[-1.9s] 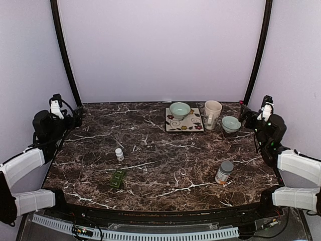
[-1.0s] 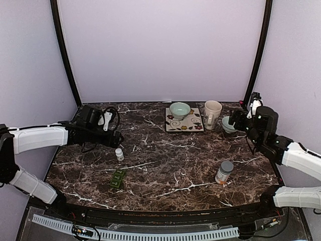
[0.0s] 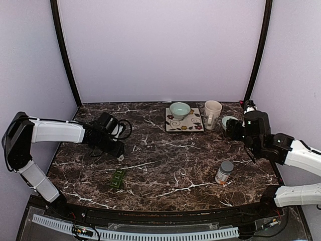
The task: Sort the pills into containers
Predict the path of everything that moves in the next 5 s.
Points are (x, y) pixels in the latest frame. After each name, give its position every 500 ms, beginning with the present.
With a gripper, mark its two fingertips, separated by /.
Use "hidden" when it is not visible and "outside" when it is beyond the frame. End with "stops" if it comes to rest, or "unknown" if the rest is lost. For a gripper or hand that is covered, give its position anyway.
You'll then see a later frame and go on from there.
small white pill bottle: (120, 155) (121, 155) (142, 148) (165, 141) (185, 140) (194, 144) (197, 148) stops
grey-capped pill bottle with orange label: (224, 172) (224, 172) (224, 172) (224, 172) (224, 172) (224, 172) (224, 172) (224, 172) (225, 172) (225, 171) (222, 157)
robot's left gripper: (115, 149)/(123, 152) (119, 150)/(124, 152) (138, 140)/(143, 142) (165, 133)/(170, 136) (186, 137)/(190, 141) (194, 140)/(198, 144) (197, 144)/(200, 148) (197, 141)/(204, 150) (195, 137)/(202, 146) (188, 125)/(198, 134) (156, 127)/(167, 134)
robot's right gripper: (228, 121)/(246, 125) (226, 128)/(244, 130) (228, 135)/(247, 138) (229, 144)/(250, 147) (224, 153)/(245, 154) (221, 158)/(242, 159) (222, 164)/(243, 165) (220, 167)/(241, 168) (221, 166)/(237, 167) (221, 167)/(233, 167) (218, 154)/(230, 154)

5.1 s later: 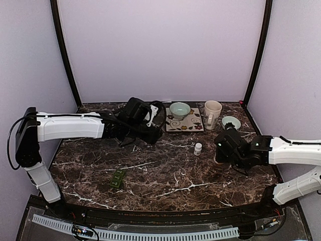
grey-capped pill bottle with orange label: (222, 152) (217, 143) (212, 141) stops
green three-compartment pill organizer: (118, 179) (118, 179) (118, 179) (118, 179) (118, 179) (118, 179) (118, 179) (118, 179) (118, 178) (122, 171) (137, 153)
robot's left gripper: (150, 128)/(161, 134) (131, 140)/(143, 145) (112, 150)/(126, 153) (102, 163)/(117, 166) (106, 173)/(121, 179) (108, 176)/(123, 183) (111, 175)/(125, 181) (113, 174)/(125, 179) (114, 176)/(123, 180) (117, 168)/(126, 170) (134, 151)/(141, 152)
robot's right gripper: (218, 149)/(229, 149) (212, 138)/(223, 138) (208, 137)/(219, 137) (205, 136)/(218, 136) (207, 129)/(221, 130) (211, 123)/(226, 125) (209, 124)/(224, 126) (208, 125)/(223, 126) (207, 127)/(223, 128) (201, 130)/(217, 129) (181, 129)/(195, 129)

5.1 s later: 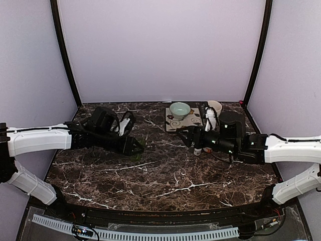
green three-compartment pill organizer: (140, 150) (146, 151) (152, 151) (152, 152) (152, 152) (152, 152) (152, 153) (150, 153) (148, 153) (146, 154) (146, 156)
robot's left gripper: (136, 149)/(143, 150) (148, 149)/(152, 150) (152, 148)/(154, 149) (153, 148)/(155, 150) (154, 149)/(155, 150) (152, 149)/(154, 151) (151, 150)/(154, 153) (148, 149)/(152, 153) (146, 148)/(150, 153) (147, 150)/(151, 156) (147, 149)/(151, 157)
robot's right gripper: (177, 131)/(190, 130) (162, 138)/(172, 138) (157, 140)/(165, 141) (156, 141)/(162, 142) (155, 141)/(158, 142) (151, 141)/(155, 142) (149, 141)/(153, 142) (144, 142)/(151, 142) (144, 141)/(154, 141) (148, 144)/(158, 142) (151, 147)/(162, 144)

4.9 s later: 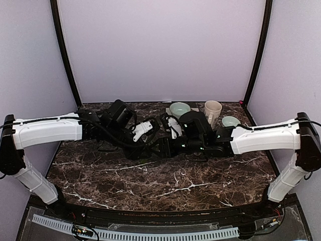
green three-compartment pill organizer: (145, 156) (147, 156) (148, 157) (151, 158) (152, 161) (152, 162) (151, 163) (152, 168) (152, 174) (152, 178) (153, 179)
robot's left gripper: (146, 149)/(150, 156) (149, 149)/(152, 157) (149, 150)/(152, 159) (150, 155)/(152, 164) (150, 158)/(152, 167) (150, 159)/(152, 168) (150, 160)/(152, 169) (150, 164)/(152, 172) (151, 171)/(153, 179) (153, 174)/(155, 182) (154, 175)/(156, 185)
robot's right gripper: (151, 147)/(161, 144) (155, 148)/(165, 144) (156, 149)/(166, 144) (162, 144)/(173, 139) (161, 152)/(171, 146) (158, 159)/(168, 151) (154, 163)/(163, 155) (154, 166)/(163, 160) (163, 176)/(173, 171) (171, 177)/(181, 174) (171, 177)/(182, 173)

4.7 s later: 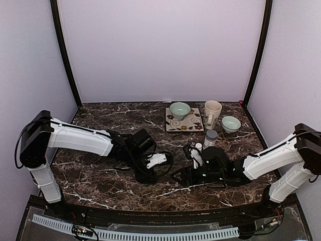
robot's left gripper: (153, 174)/(156, 183) (153, 175)/(156, 184) (146, 156)/(150, 163) (146, 166)/(151, 170) (147, 173)/(152, 176) (146, 175)/(152, 178) (145, 172)/(150, 175) (142, 174)/(147, 177) (142, 175)/(147, 178) stops
robot's right gripper: (171, 176)/(182, 172) (171, 179)/(182, 174) (170, 181)/(181, 170) (167, 185)/(176, 170) (166, 187)/(174, 171) (163, 187)/(170, 170) (160, 186)/(166, 169) (160, 186)/(166, 170) (160, 183)/(164, 170) (161, 181)/(164, 172) (160, 178)/(162, 173)

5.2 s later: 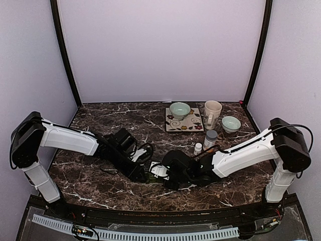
green three-compartment pill organizer: (156, 178) (159, 174) (161, 167) (163, 161) (165, 155) (165, 155) (166, 156) (168, 157) (169, 158) stops
robot's left gripper: (141, 178)/(146, 181) (140, 176)/(145, 180) (147, 162)/(152, 165) (149, 153)/(156, 155) (153, 151)/(160, 153) (155, 151)/(162, 153) stops
robot's right gripper: (160, 177)/(161, 173) (160, 175)/(161, 173) (169, 163)/(170, 162) (172, 156)/(173, 155) (174, 156)/(175, 155) (173, 157)/(174, 155) (174, 156)/(175, 154) (174, 154)/(175, 153) (173, 154)/(175, 153) (178, 154)/(180, 152) (178, 154)/(184, 150)

